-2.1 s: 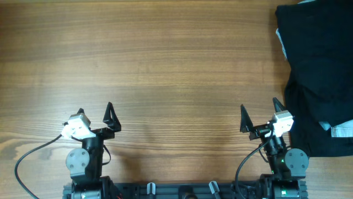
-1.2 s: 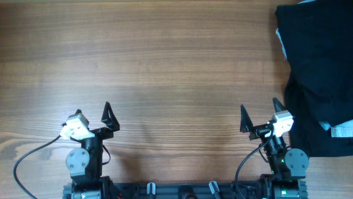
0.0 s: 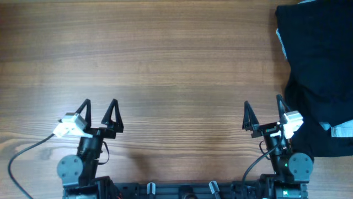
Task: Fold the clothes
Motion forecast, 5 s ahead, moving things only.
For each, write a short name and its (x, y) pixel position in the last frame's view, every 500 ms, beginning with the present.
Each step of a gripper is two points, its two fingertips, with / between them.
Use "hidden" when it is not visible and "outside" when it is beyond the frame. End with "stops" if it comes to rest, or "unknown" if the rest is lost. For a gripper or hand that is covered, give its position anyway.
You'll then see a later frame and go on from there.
black shorts: (321, 58) (321, 58) (321, 58) (321, 58) (321, 58) (321, 58) (321, 58) (319, 54) (296, 48) (233, 61) (183, 78)
robot's left gripper: (88, 99)/(114, 99) (91, 66)/(118, 61) (104, 76)/(128, 68) (108, 51)/(132, 43) (137, 39)/(167, 39) (134, 45)/(164, 45) (136, 49)/(165, 48) (144, 44)/(159, 43) (120, 25)/(128, 24) (88, 37)/(96, 34) (79, 38)/(90, 34)
robot's right gripper: (247, 101)/(277, 95) (258, 41)/(290, 40) (244, 32)/(271, 32) (252, 22)/(276, 24) (346, 6)/outside outside outside outside outside (186, 16)/(186, 16) (156, 41)/(159, 40)

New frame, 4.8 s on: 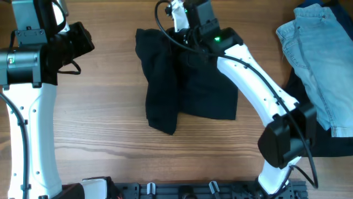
black shorts: (184, 80) (182, 76) (181, 76) (180, 76) stops
robot's left gripper: (80, 38)/(90, 34) (77, 37)/(92, 31) (116, 17)/(137, 16) (152, 28)/(176, 36) (151, 39)/(164, 45) (153, 45)/(153, 45) (135, 35)/(155, 42) (142, 47)/(158, 54) (149, 57)/(149, 57) (136, 45)/(155, 53) (140, 58)/(158, 66)
robot's right gripper: (161, 39)/(161, 39) (123, 70)/(139, 56) (202, 17)/(225, 16) (233, 27)/(256, 30) stops

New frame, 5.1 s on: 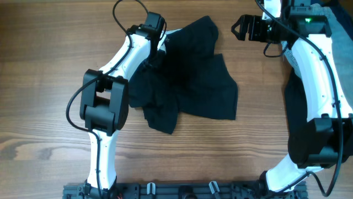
black shorts: (178, 76) (162, 71) (136, 62) (128, 59) (125, 59) (125, 59) (125, 59) (126, 60) (129, 71) (127, 75) (126, 77)
robot's left gripper: (144, 59)/(152, 63) (127, 41)/(127, 41) (69, 15)/(97, 11) (95, 69)/(122, 57) (91, 61)/(115, 48) (98, 64)/(115, 59) (106, 75)/(106, 75) (88, 78)/(89, 78) (81, 109)/(84, 106) (82, 92)/(88, 87) (68, 72)/(87, 56)
robot's right gripper: (233, 29)/(257, 31) (233, 29)/(256, 31) (233, 30)/(256, 32) (214, 42)/(237, 40) (210, 53)/(231, 52) (210, 53)/(231, 52) (210, 52)/(231, 52) (210, 52)/(231, 51) (207, 55)/(227, 54) (197, 61)/(215, 59) (161, 68)/(179, 67)

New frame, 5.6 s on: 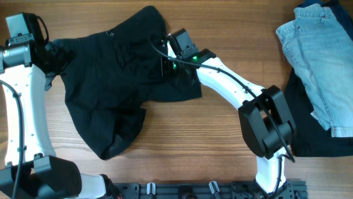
black shorts: (124, 79) (124, 79) (124, 79) (125, 79) (135, 76) (161, 70) (173, 71) (173, 71) (173, 71) (176, 70) (191, 72)
robot's left gripper: (48, 76)/(67, 55) (48, 76)/(67, 55) (49, 80)/(69, 59) (49, 81)/(69, 60) (50, 79)/(70, 57) (50, 76)/(70, 55) (50, 70)/(75, 51) (50, 64)/(76, 47) (50, 65)/(76, 48) (54, 71)/(79, 54) (65, 78)/(90, 63)
robot's right gripper: (155, 69)/(165, 69) (168, 51)/(186, 44) (164, 47)/(180, 43) (167, 52)/(167, 52) (203, 29)/(203, 29) (239, 9)/(242, 10) (231, 20)/(254, 31) (200, 91)/(225, 94) (194, 103)/(203, 105) (221, 103)/(222, 104) (249, 95)/(249, 95)

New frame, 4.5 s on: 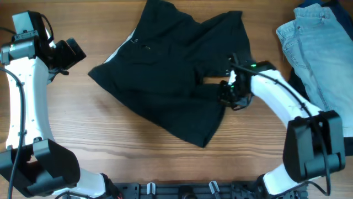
black shorts: (176, 70) (191, 72) (191, 71) (191, 71) (190, 74) (188, 77) (188, 78) (187, 79) (185, 80) stops
robot's left gripper: (54, 71)/(79, 54) (65, 78)/(90, 63) (102, 79)/(124, 76) (109, 89)/(124, 88) (121, 95)/(121, 95) (121, 108)/(121, 108) (113, 103)/(113, 103) (113, 103)/(113, 103) (105, 105)/(105, 105) (105, 118)/(121, 107) (105, 92)/(129, 83)
robot's right gripper: (221, 103)/(222, 104) (249, 95)/(249, 95) (237, 97)/(253, 105) (232, 121)/(251, 131) (231, 120)/(250, 130) (233, 122)/(250, 131) (237, 123)/(248, 128) (239, 121)/(240, 122) (252, 120)/(252, 120) (253, 115)/(259, 119) (237, 93)/(252, 97)

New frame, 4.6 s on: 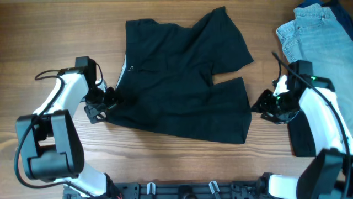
black shorts: (183, 81) (183, 81) (183, 81) (183, 81) (183, 81) (184, 81) (184, 80) (183, 75) (182, 70) stops
robot's left gripper: (104, 118)/(126, 105) (107, 81)/(131, 74) (99, 27)/(128, 22) (116, 26)/(139, 22) (129, 26)/(141, 25) (139, 21)/(140, 21) (138, 22)/(138, 22) (123, 22)/(123, 22) (111, 22)/(114, 21) (85, 49)/(108, 36) (76, 81)/(104, 64)
robot's right gripper: (252, 109)/(262, 116) (236, 82)/(252, 85) (238, 33)/(259, 32) (218, 11)/(236, 10) (218, 9)/(232, 7) (216, 10)/(228, 10) (215, 22)/(216, 22) (233, 16)/(233, 16) (227, 10)/(248, 15) (235, 35)/(255, 42) (247, 57)/(275, 66)

